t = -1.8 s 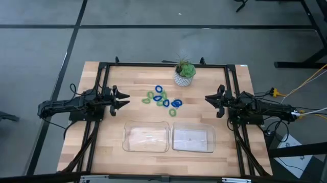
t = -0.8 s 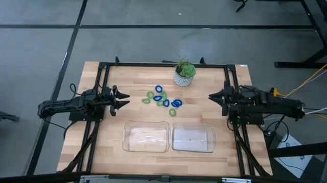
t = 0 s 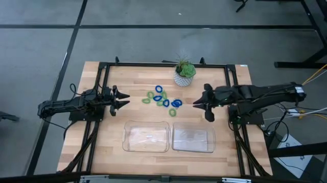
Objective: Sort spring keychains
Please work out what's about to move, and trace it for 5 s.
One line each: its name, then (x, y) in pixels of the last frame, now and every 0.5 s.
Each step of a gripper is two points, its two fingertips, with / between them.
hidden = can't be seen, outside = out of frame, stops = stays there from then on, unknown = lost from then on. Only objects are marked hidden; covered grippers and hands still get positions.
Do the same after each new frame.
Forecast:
robot's right gripper: (192, 107)/(193, 105) (187, 105)/(187, 103) (183, 94)/(184, 91) (177, 103)/(179, 98) (175, 105)/(177, 100) (176, 105)/(177, 101) (176, 105)/(176, 105) (176, 105)/(176, 104) (173, 100)/(173, 100) (165, 95)/(165, 95) (166, 97)/(166, 97)

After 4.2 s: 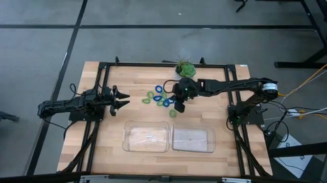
blue spring keychain: (172, 101) (170, 103) (169, 106) (176, 115) (188, 128) (196, 136) (198, 136) (200, 137) (197, 138) (194, 139) (194, 139)
robot's right gripper: (170, 98)/(170, 98) (166, 94)/(166, 94) (167, 100)/(167, 100) (174, 115)/(174, 115) (186, 129)/(186, 129) (200, 131)/(200, 130) (201, 130)/(201, 130) (201, 136)/(200, 135) (199, 135)/(199, 133) (200, 137)/(198, 131) (189, 128)/(186, 121)

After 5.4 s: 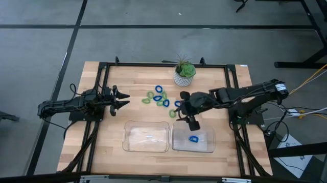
blue spring keychain: (179, 104) (179, 104) (179, 104) (179, 104) (179, 104) (179, 104) (179, 104) (179, 105) (180, 103) (181, 98) (183, 92)
robot's right gripper: (175, 119)/(174, 111) (170, 112)/(168, 104) (169, 107)/(168, 100) (169, 101)/(170, 94) (180, 104)/(182, 98) (180, 103)/(183, 98) (179, 104)/(182, 99) (180, 103)/(181, 102) (179, 103)/(179, 103) (178, 99)/(178, 99) (184, 90)/(184, 89)

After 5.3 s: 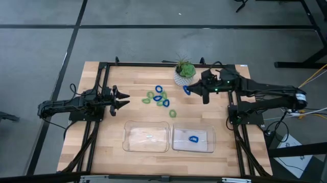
blue spring keychain: (186, 90) (189, 94) (196, 112) (206, 131) (218, 149) (220, 162) (206, 155) (194, 140) (191, 138) stops
robot's right gripper: (186, 89)/(186, 88) (188, 93)/(188, 92) (194, 111)/(193, 111) (204, 131)/(203, 130) (215, 149)/(214, 148) (217, 160)/(215, 159) (204, 153)/(203, 151) (193, 138)/(193, 136) (190, 136)/(191, 135) (192, 139)/(193, 134) (192, 142)/(192, 137)

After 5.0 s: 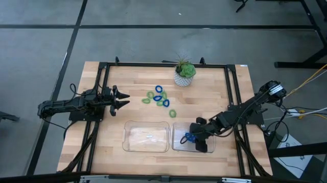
blue spring keychain: (194, 139) (194, 139) (194, 139) (194, 139) (194, 139) (194, 139) (193, 136) (193, 134) stops
robot's right gripper: (192, 142)/(192, 137) (187, 146)/(186, 141) (178, 141)/(176, 134) (170, 113)/(171, 107) (173, 105)/(174, 99) (173, 111)/(173, 106) (174, 112)/(175, 107) (172, 112)/(174, 109) (170, 108)/(174, 105) (173, 110)/(177, 108) (174, 112)/(178, 110)

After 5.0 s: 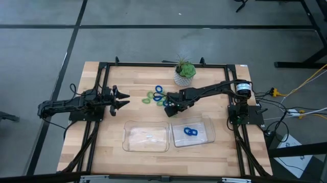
green spring keychain: (173, 113) (173, 113) hidden hidden hidden hidden hidden (157, 103) (157, 102) (156, 100) (157, 112)
robot's right gripper: (174, 112)/(178, 110) (176, 109)/(180, 106) (180, 102)/(183, 101) (181, 102)/(182, 102) (179, 101)/(179, 101) (171, 99)/(171, 99) (164, 96)/(164, 96) (159, 97)/(159, 97) (156, 97)/(156, 97) (156, 97)/(156, 97) (157, 109)/(157, 109)

